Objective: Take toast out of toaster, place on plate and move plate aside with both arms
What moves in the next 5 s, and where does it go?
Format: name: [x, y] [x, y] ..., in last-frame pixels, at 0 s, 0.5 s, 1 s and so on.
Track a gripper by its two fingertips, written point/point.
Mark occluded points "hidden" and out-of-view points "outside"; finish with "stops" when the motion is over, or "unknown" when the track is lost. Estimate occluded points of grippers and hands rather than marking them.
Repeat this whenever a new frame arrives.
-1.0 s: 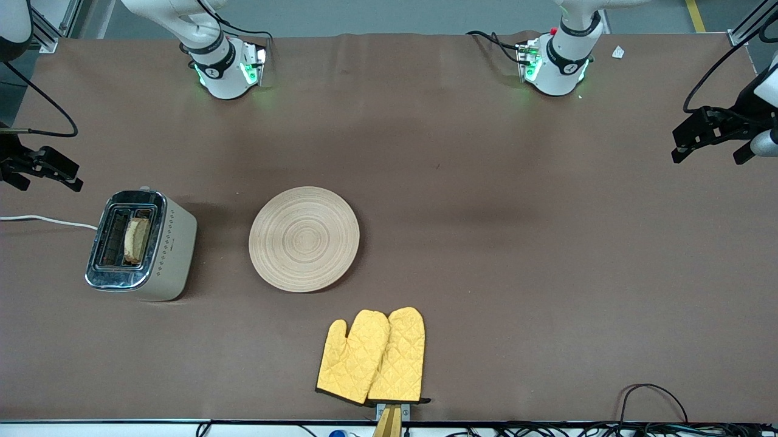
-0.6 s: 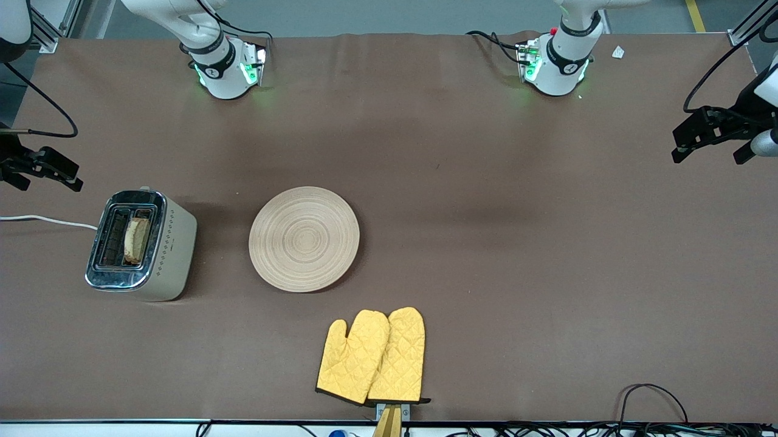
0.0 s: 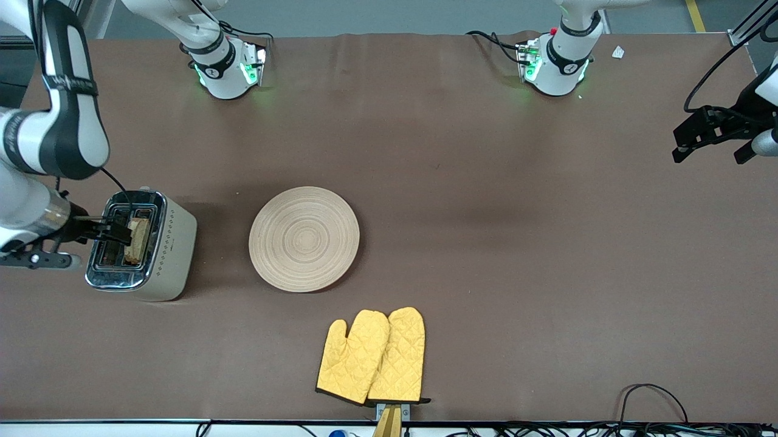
slice of toast: [137, 240] [139, 241] [177, 245] [215, 249] [292, 238] [307, 231] [296, 236] stops
robot's left gripper: [677, 158]/[735, 159] [677, 158]/[735, 159] [677, 158]/[735, 159] [677, 158]/[735, 159] [677, 158]/[734, 159] [677, 159]/[734, 160] [637, 164]/[689, 169] [527, 200]/[560, 204] [414, 240]/[439, 237] [350, 242]/[375, 239] [343, 238]/[357, 239]
robot's right gripper: [88, 240]/[128, 242] [119, 239]/[139, 240] [129, 239]/[133, 240] [177, 241]/[182, 241] [285, 232]/[289, 232] [293, 226]/[296, 226] [259, 232]/[278, 229] [172, 238]/[204, 234] [94, 211]/[133, 210] [33, 191]/[83, 194] [43, 190]/[92, 192]

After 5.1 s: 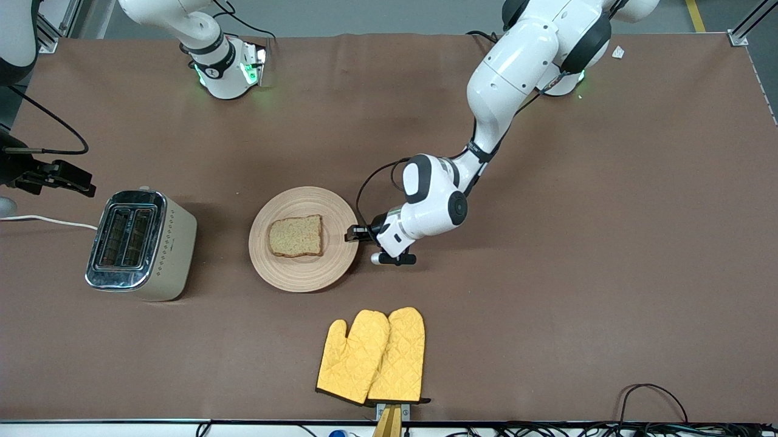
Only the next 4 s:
slice of toast: [295, 237] [355, 239] [415, 241] [471, 241] [524, 241] [553, 240] stops
round wooden plate: [304, 239] [366, 241] [428, 243] [484, 243] [537, 242] [565, 242] stops
robot's left gripper: [344, 238]/[354, 239] [351, 245]/[354, 246] [452, 246]/[454, 247] [578, 254]/[578, 255] [618, 244]/[618, 246] [619, 246]/[619, 249] [670, 248]/[681, 260] [645, 216]/[685, 230] [621, 165]/[672, 172]
robot's right gripper: [42, 190]/[92, 192] [45, 188]/[93, 190] [49, 186]/[97, 185] [52, 186]/[100, 185] [55, 186]/[103, 184] stops

